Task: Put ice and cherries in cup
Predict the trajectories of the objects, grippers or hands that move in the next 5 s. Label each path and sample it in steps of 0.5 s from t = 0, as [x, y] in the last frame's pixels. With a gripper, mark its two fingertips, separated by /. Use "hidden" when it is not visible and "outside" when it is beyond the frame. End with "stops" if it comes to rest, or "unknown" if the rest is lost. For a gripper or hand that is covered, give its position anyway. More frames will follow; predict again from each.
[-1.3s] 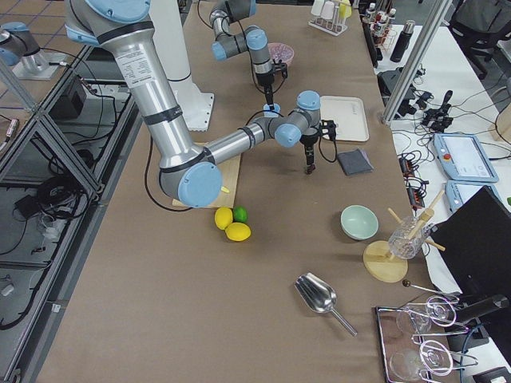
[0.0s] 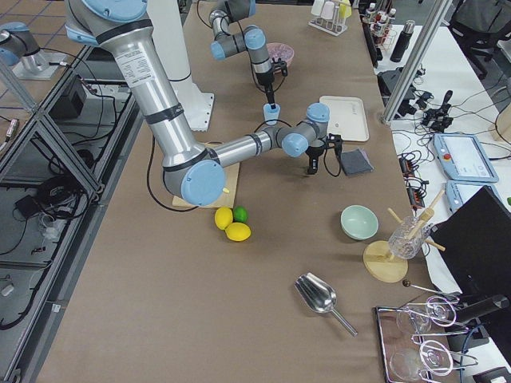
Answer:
small dark red cherry: [308, 173] [308, 173] [308, 173] [309, 167] [311, 153] [299, 129] [286, 106] [274, 104] [267, 104] [268, 107] hidden
robot's left gripper: [271, 99]/[272, 108] [271, 98]/[272, 108] [271, 97]/[272, 107] [271, 97]/[272, 106] [271, 95]/[272, 104] [266, 78]/[267, 85] [273, 63]/[273, 71] [277, 56]/[278, 64] stops
robot's right gripper: [312, 165]/[312, 173] [309, 168]/[309, 173] [308, 169]/[308, 175] [310, 168]/[310, 171] [311, 148]/[311, 152] [298, 118]/[298, 121] [280, 95]/[280, 98] [267, 95]/[267, 98] [267, 98]/[267, 100] [266, 102]/[266, 105] [268, 95]/[266, 109]

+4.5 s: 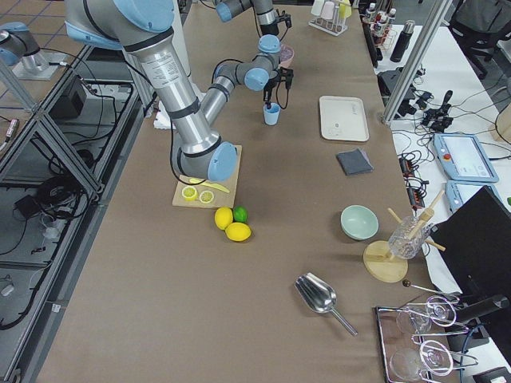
robot's left gripper: [276, 57]/[277, 64] [276, 57]/[277, 64] [279, 51]/[280, 60] [293, 26]/[290, 36] [297, 2]/[292, 11] [294, 0]/[290, 10] outside/[288, 4] outside/[288, 4] outside/[289, 0] stops
robot's right gripper: [266, 102]/[266, 105] [268, 95]/[266, 109] [285, 104]/[283, 120] [299, 145]/[304, 163] [301, 196]/[311, 218] [289, 233]/[300, 258] [285, 241]/[296, 267] [285, 246]/[294, 273] [286, 242]/[295, 270] stops

